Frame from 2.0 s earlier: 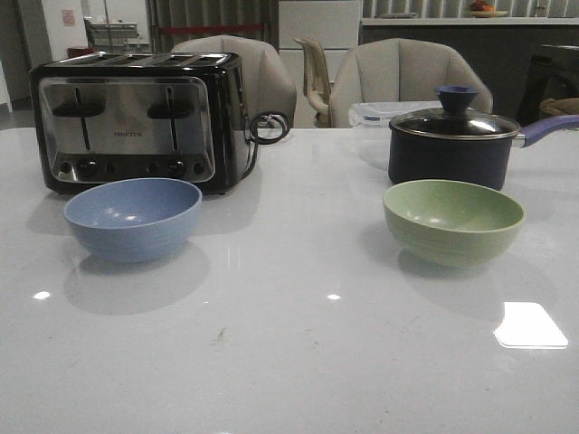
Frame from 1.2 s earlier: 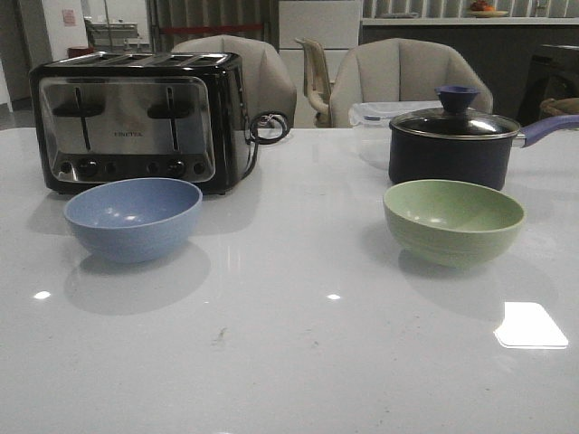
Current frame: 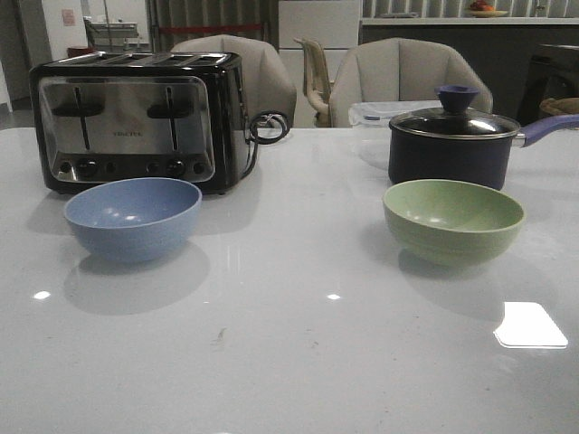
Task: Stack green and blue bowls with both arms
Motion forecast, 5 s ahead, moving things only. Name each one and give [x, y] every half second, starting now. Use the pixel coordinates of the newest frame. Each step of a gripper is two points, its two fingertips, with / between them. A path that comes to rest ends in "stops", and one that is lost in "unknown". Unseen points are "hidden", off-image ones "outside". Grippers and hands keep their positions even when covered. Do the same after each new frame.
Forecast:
green bowl: [454, 222] [454, 222] [454, 222] [454, 222] [454, 222] [422, 176] [353, 162] [280, 266] stops
robot's right gripper: outside outside outside [525, 179]/outside [479, 231]/[520, 235] [490, 182]/[508, 184] [346, 155]/[362, 154] [319, 257]/[335, 254] [307, 215]/[340, 211] [423, 66]/[462, 57] [515, 123]/[556, 112]

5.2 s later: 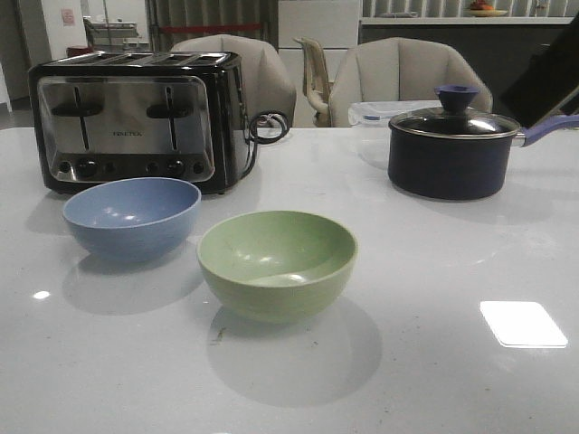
blue bowl: [133, 220] [133, 220] [133, 220] [172, 196] [221, 167] [264, 167] [276, 229] [278, 242] stops
robot's left gripper: outside outside/[14, 158] [53, 212]/[103, 216] [77, 227]/[90, 228] [101, 93]/[113, 94] [223, 157]/[235, 160] [232, 227]/[243, 230] [215, 162]/[258, 173] outside outside outside
robot's right gripper: [514, 121]/[555, 110] [513, 120]/[554, 110] [513, 120]/[554, 109] [513, 120]/[554, 109] [513, 120]/[554, 109] [513, 120]/[554, 109] [513, 120]/[554, 109] [513, 120]/[554, 109] [512, 119]/[554, 109] [511, 119]/[552, 109] [523, 116]/[541, 111]

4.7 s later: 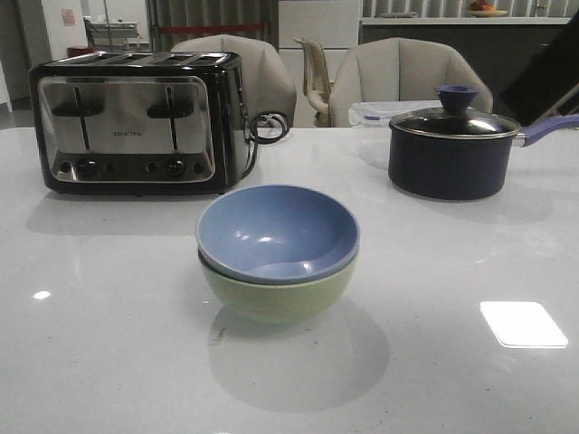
robot's right gripper: [513, 118]/[550, 109] [523, 116]/[541, 111] [523, 116]/[541, 111] [523, 116]/[541, 111] [523, 116]/[541, 111] [524, 116]/[541, 112] [524, 117]/[542, 113] [524, 117]/[542, 113] outside outside outside

